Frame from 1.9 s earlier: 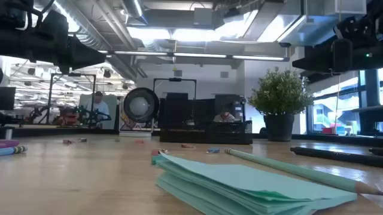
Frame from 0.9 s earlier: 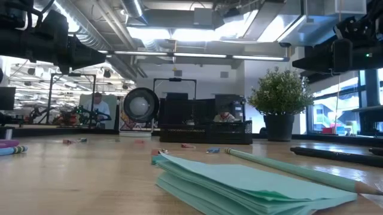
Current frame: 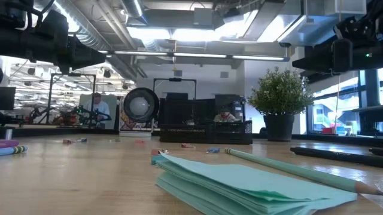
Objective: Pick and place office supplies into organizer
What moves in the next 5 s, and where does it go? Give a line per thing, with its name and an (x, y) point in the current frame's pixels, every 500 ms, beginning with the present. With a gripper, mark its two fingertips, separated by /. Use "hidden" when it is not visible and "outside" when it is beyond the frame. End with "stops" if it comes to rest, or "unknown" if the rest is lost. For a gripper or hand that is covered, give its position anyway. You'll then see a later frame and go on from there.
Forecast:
robot's left gripper: (106, 61)/(107, 59) (106, 61)/(107, 59) (106, 61)/(107, 59) (106, 61)/(107, 59) (106, 61)/(107, 59) (106, 61)/(107, 59) (106, 61)/(107, 59) (113, 37)/(113, 34) (156, 9)/(155, 1) (143, 27)/(145, 20) (60, 52)/(68, 51)

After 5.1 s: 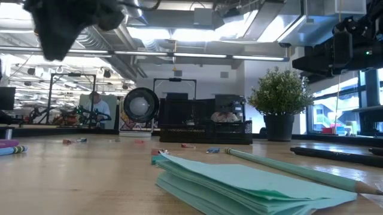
pink-handled scissors: (3, 144) (3, 144) (3, 144) (3, 144) (4, 144) (5, 144) (19, 129) (58, 91) (171, 51) (180, 63) (195, 85)
robot's left gripper: (47, 59)/(55, 59) (1, 88)/(12, 90) outside outside outside outside outside (99, 79)/(104, 75) (174, 30)/(177, 27) (181, 44)/(184, 41) (197, 68)/(200, 66)

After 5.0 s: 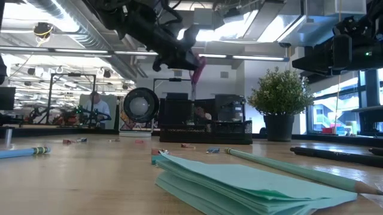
pink-handled scissors: (195, 85) (193, 86) (186, 93) (184, 99) (183, 103) stops
black mesh desk organizer: (205, 122) (205, 122) (205, 122) (200, 122) (193, 122) (192, 122) stops
robot's left gripper: (197, 68)/(200, 66) (197, 70)/(200, 68) (191, 81)/(194, 80) (190, 86)/(193, 85) (191, 95)/(195, 94) (191, 95)/(196, 94) (192, 93)/(197, 93) (183, 86)/(187, 85) (174, 66)/(176, 60) (124, 83)/(129, 74) (110, 110)/(118, 100)

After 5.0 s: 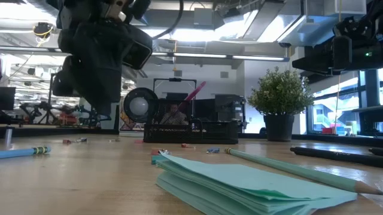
robot's left gripper: (110, 110)/(118, 100) (124, 113)/(133, 103) (117, 111)/(127, 101) (115, 114)/(130, 98) (107, 109)/(124, 89) (75, 118)/(95, 104) (59, 96)/(79, 92) (37, 122)/(57, 123) (41, 144)/(62, 147) (37, 148)/(58, 153) (43, 148)/(64, 152)

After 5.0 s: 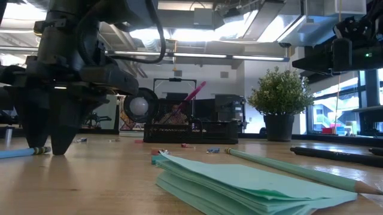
blue pencil: (12, 153) (12, 153) (13, 153) (13, 154) (14, 154) (20, 149) (33, 135) (113, 83) (164, 67) (177, 64) (179, 75)
robot's left gripper: (43, 148)/(64, 152) (38, 149)/(58, 152) (34, 150)/(50, 152) (39, 155)/(51, 157) (46, 156)/(52, 157) (48, 157)/(50, 157) (84, 133)/(86, 133) (151, 64)/(152, 63) (188, 37)/(189, 36) (193, 36)/(193, 35) (189, 45)/(190, 45)

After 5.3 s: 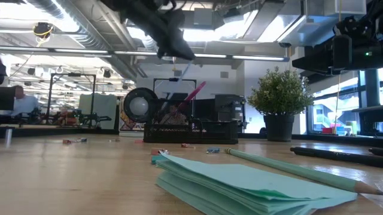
blue pencil: (177, 85) (178, 102) stops
robot's left gripper: (194, 59)/(194, 58) (197, 75)/(198, 75) (197, 79)/(198, 79) (195, 77)/(198, 74) (204, 44)/(206, 39) (226, 19)/(228, 10) (251, 64)/(255, 57) (257, 95)/(263, 90) (241, 109)/(250, 101) (262, 67)/(265, 63) (276, 81)/(276, 81)

